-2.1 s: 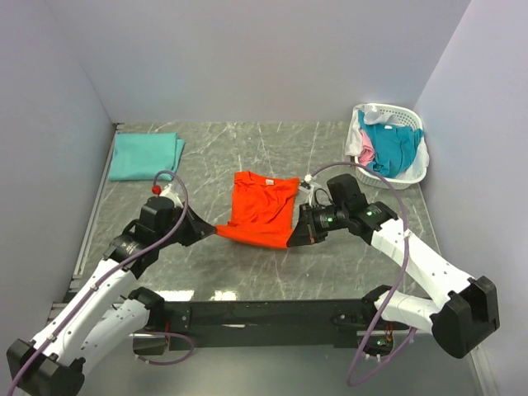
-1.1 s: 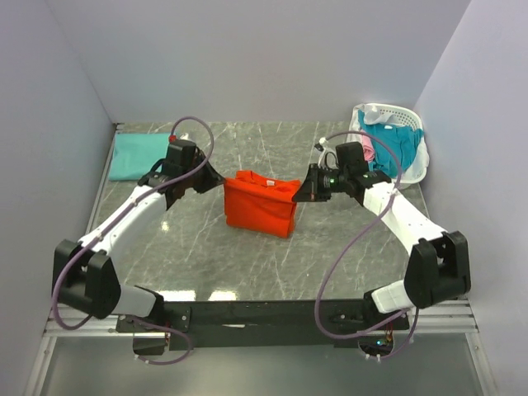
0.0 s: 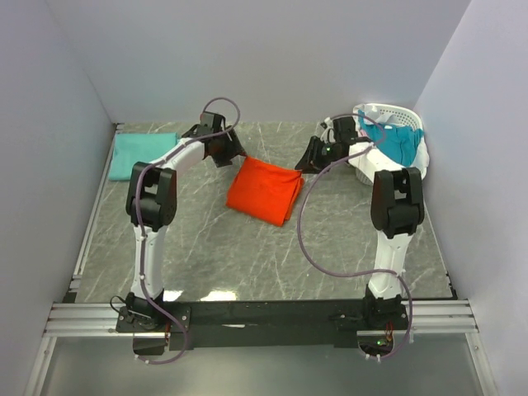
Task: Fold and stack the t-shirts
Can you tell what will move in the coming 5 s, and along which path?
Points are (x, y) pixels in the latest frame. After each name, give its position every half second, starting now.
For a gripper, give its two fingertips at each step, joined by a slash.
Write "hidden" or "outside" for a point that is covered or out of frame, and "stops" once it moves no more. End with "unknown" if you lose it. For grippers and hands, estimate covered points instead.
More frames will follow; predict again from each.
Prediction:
orange t-shirt: (265, 191) (265, 191) (264, 192) (265, 197) (266, 204) (266, 204) (266, 204) (267, 204) (268, 204) (249, 196) (202, 170)
robot's left gripper: (232, 162)/(246, 153) (233, 163)/(253, 151) (248, 170)/(267, 160) (243, 179)/(262, 169) (229, 194)/(249, 182) (219, 192)/(241, 181) (225, 200)/(247, 191) (239, 199)/(254, 193) (253, 198)/(253, 197) (228, 186)/(229, 186) (181, 156)/(181, 156)
robot's right gripper: (296, 168)/(303, 171) (287, 167)/(302, 171) (279, 173)/(293, 179) (278, 177)/(292, 182) (277, 189)/(294, 190) (306, 170)/(330, 172) (327, 178)/(353, 185) (330, 181)/(357, 188) (332, 182)/(359, 189) (331, 185)/(358, 192) (331, 187)/(358, 194)

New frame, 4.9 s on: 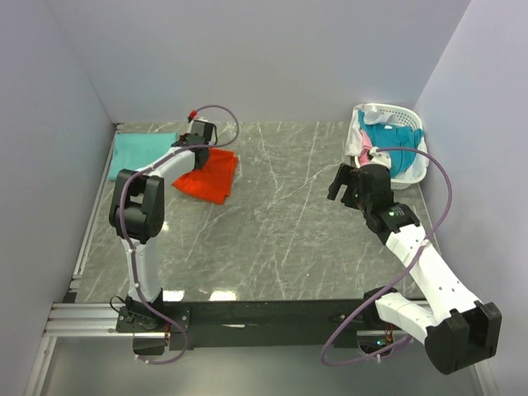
orange t-shirt: (208, 174) (178, 156) (167, 147) (158, 147) (151, 149) (143, 151) (138, 151) stops
robot's left gripper: (187, 160)/(187, 160) (160, 138)/(160, 138) (152, 127)/(153, 127) (143, 116)/(143, 116) (138, 128)/(138, 128) (122, 134)/(133, 134) (117, 138)/(143, 136) (135, 141)/(160, 140) (144, 154)/(165, 155) (152, 155)/(152, 155) (146, 145)/(146, 145)

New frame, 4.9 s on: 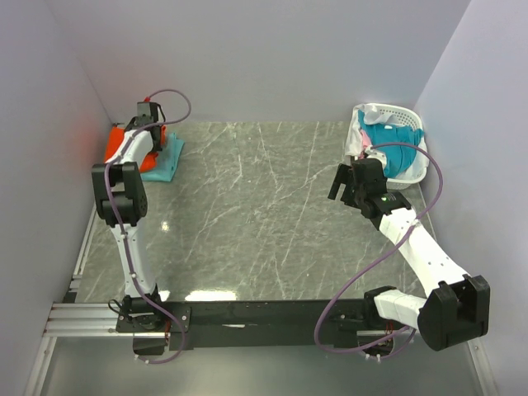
orange t-shirt: (134, 148) (135, 145) (135, 141) (148, 137) (158, 146) (162, 149) stops
folded mint-green t-shirt: (145, 156) (150, 157) (150, 157) (156, 157) stops
robot's left gripper: (149, 150)/(149, 150) (146, 140)/(146, 140) (140, 133)/(140, 133) (150, 128)/(150, 128) (167, 154)/(184, 159) (164, 144)/(190, 148) (181, 157)/(204, 154) (180, 169)/(201, 164) (164, 157)/(187, 147) (157, 193)/(175, 176) (169, 181)/(185, 165)

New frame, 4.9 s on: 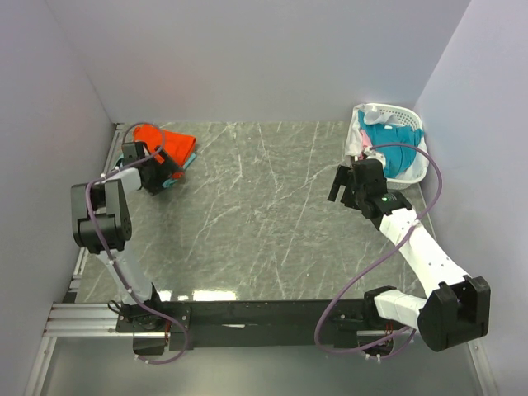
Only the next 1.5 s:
robot's left gripper: (167, 186)/(183, 169) (177, 174)/(192, 158) (160, 180)/(179, 162) (142, 182)/(161, 160)

